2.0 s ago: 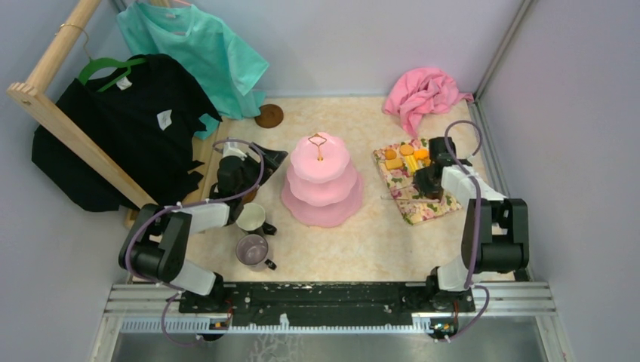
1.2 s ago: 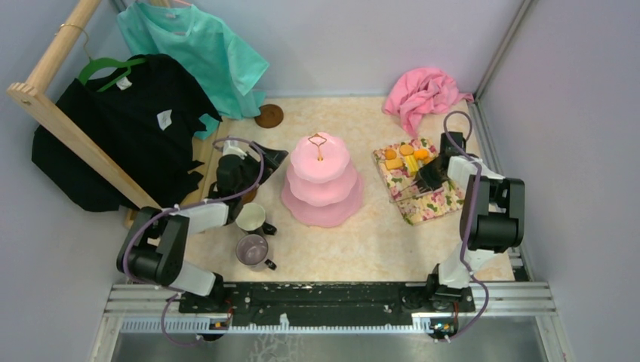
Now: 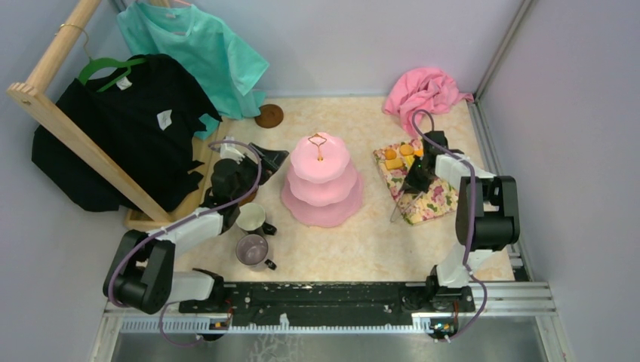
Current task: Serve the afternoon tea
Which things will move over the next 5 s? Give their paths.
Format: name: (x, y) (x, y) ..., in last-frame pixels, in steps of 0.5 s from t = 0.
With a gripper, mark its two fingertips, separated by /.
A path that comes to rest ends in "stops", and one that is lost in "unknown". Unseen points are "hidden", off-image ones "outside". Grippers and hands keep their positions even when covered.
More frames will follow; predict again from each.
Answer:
metal serving tongs: (406, 197) (407, 199) (407, 200) (399, 195) (399, 195) (398, 196) (399, 195) (399, 195) (398, 196) (387, 200) (374, 204)
red cake slice: (398, 182) (398, 182) (398, 182) hidden hidden hidden hidden hidden hidden hidden (366, 181)
right gripper: (403, 190)/(412, 195) (404, 190)/(414, 196) (403, 190)/(414, 196) (393, 198)/(405, 198) (393, 201)/(405, 201) (393, 204)/(405, 204) (394, 204)/(406, 204) (394, 204)/(406, 204) (393, 205)/(405, 205) (382, 209)/(394, 208) (370, 213)/(382, 211)

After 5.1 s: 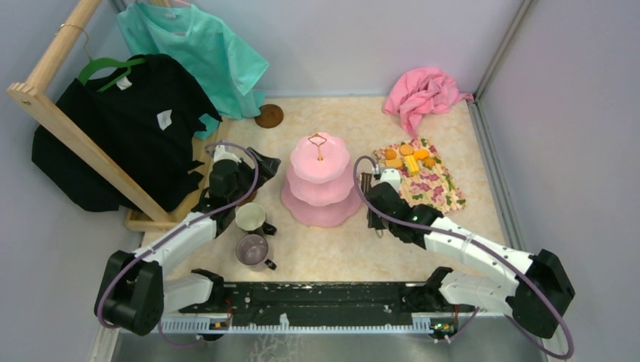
metal serving tongs: (372, 205) (368, 205) (363, 202) (358, 197) (355, 194) (352, 191) (352, 192) (353, 192) (352, 195) (350, 201) (349, 203)
red cake slice: (366, 181) hidden hidden hidden hidden hidden hidden hidden hidden hidden (344, 192)
right gripper: (368, 214)/(380, 212) (362, 213)/(375, 211) (357, 211)/(370, 209) (352, 206)/(365, 204) (349, 203)/(362, 201) (345, 200)/(358, 198) (346, 200)/(359, 199) (346, 201)/(359, 199) (346, 202)/(359, 201) (344, 207)/(357, 205) (344, 208)/(356, 205)

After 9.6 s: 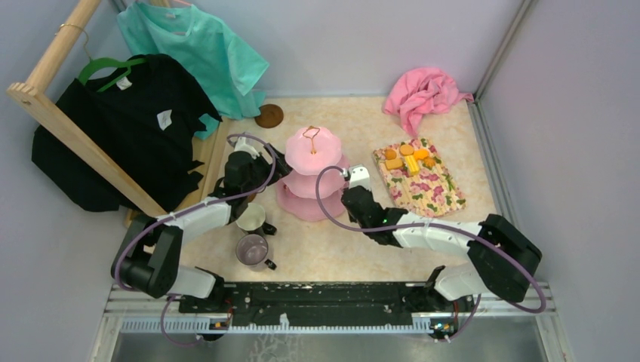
metal serving tongs: (352, 197) (357, 197) (365, 198) (384, 204) (377, 211) (367, 216) (366, 215) (368, 214) (370, 212) (380, 194) (404, 178)
left gripper: (291, 163)/(289, 173) (292, 164)/(290, 174) (292, 165)/(289, 174) (291, 166)/(287, 176) (290, 168)/(285, 178) (287, 167)/(281, 178) (286, 168)/(280, 180) (283, 168)/(278, 181) (281, 168)/(276, 181) (279, 164)/(274, 177) (279, 163)/(274, 176)
right gripper: (346, 203)/(358, 200) (352, 204)/(364, 201) (361, 205)/(373, 203) (378, 212)/(390, 211) (373, 219)/(385, 216) (363, 224)/(375, 220) (361, 223)/(373, 220) (362, 222)/(374, 219) (364, 220)/(376, 218) (374, 203)/(386, 202) (398, 187)/(410, 186)

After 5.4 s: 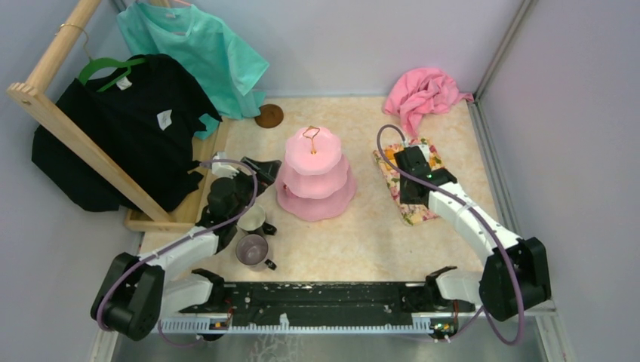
metal serving tongs: (409, 177) (411, 178) (412, 177) (412, 174) (414, 173) (414, 172) (407, 172) (386, 189) (359, 218) (338, 224) (326, 222)
yellow cake slice: hidden hidden hidden hidden hidden hidden hidden hidden (348, 191) (325, 201) hidden
right gripper: (403, 186)/(415, 186) (405, 187)/(417, 187) (406, 186)/(418, 186) (406, 183)/(418, 183) (408, 182)/(419, 182) (409, 181)/(419, 181) (403, 182)/(413, 181) (382, 198)/(392, 195) (356, 225)/(366, 220) (336, 230)/(345, 224) (324, 228)/(333, 222)

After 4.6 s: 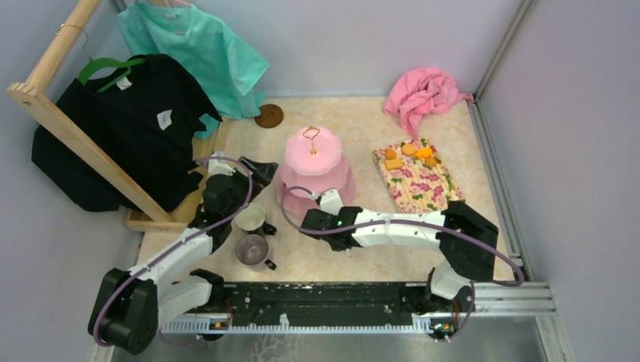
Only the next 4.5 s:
metal serving tongs: (333, 223) (324, 222) (325, 223) (327, 225) (329, 226) (331, 228) (333, 229) (335, 229) (348, 225) (361, 222)
right gripper: (331, 229)/(340, 223) (321, 227)/(330, 221) (320, 228)/(332, 220) (322, 230)/(334, 223) (325, 233)/(337, 226) (327, 235)/(339, 229) (330, 237)/(342, 230) (333, 237)/(345, 230) (345, 233)/(357, 228) (357, 230)/(369, 226)

